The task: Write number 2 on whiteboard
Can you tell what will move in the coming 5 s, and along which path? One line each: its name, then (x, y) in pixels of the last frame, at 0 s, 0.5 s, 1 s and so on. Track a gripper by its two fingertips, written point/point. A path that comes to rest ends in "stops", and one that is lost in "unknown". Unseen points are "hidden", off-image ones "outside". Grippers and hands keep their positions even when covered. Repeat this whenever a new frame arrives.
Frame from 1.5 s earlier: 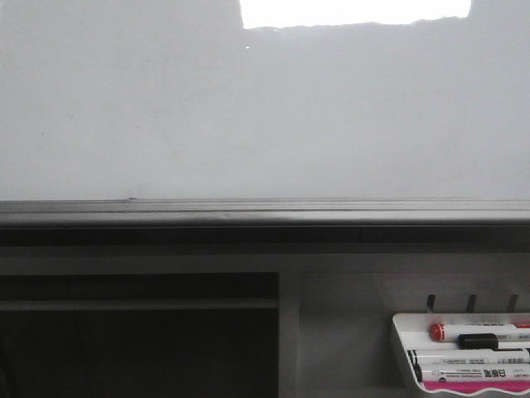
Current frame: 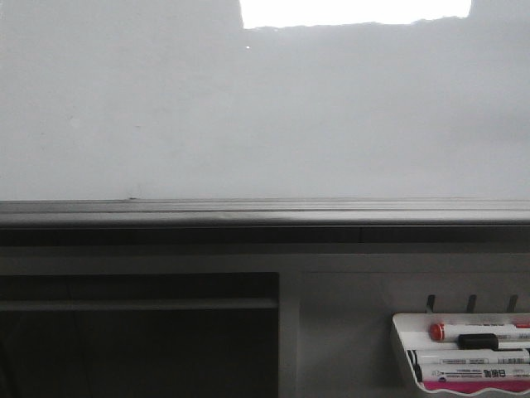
black marker wrapped in tape: hidden hidden hidden hidden hidden hidden (53, 20) (118, 35) (121, 32) (125, 27) (129, 23)
left gripper: outside outside outside outside outside outside (13, 76)/(10, 38) (51, 118)/(66, 81) (55, 114)/(71, 80) (61, 108)/(79, 74) (67, 103)/(85, 69)
right gripper: outside outside outside outside outside outside (474, 121)/(518, 112) (340, 10)/(364, 0) outside outside outside

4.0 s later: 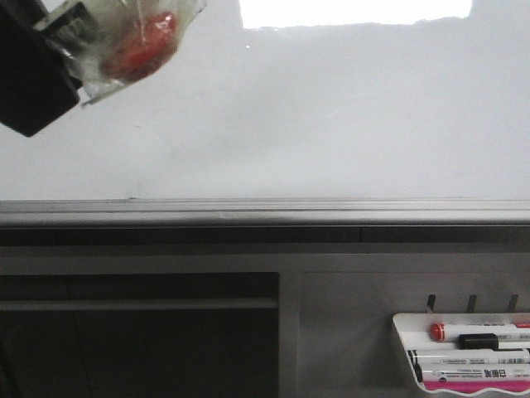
black marker wrapped in tape: (121, 32) (125, 27) (129, 23) (130, 22) (131, 20) (170, 17) (356, 7) (388, 25) (342, 9) (281, 28) (266, 44)
left gripper: (55, 114)/(71, 80) (61, 108)/(79, 74) (67, 103)/(85, 69) (69, 101)/(87, 67) (73, 99)/(89, 64) (79, 96)/(91, 61) outside outside outside outside outside
right gripper: outside outside outside outside outside outside outside (449, 12)/(469, 23) outside (287, 12)/(313, 19) (281, 19)/(305, 26)

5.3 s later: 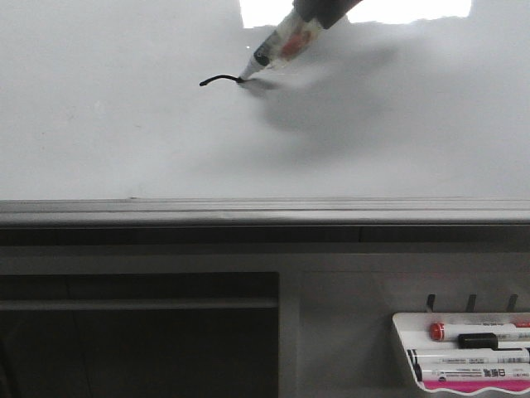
black marker wrapped in tape: (286, 41) (257, 111) (282, 113) (319, 67) hidden hidden hidden hidden hidden (131, 7) hidden
left gripper: outside outside outside outside outside (61, 18)/(116, 8) (138, 4)/(173, 2) (161, 0)/(190, 0) (145, 11)/(170, 4) (80, 53)/(88, 20) outside
right gripper: (301, 14)/(325, 22) (269, 85)/(293, 91) (295, 84)/(320, 91) outside outside outside outside outside outside outside outside

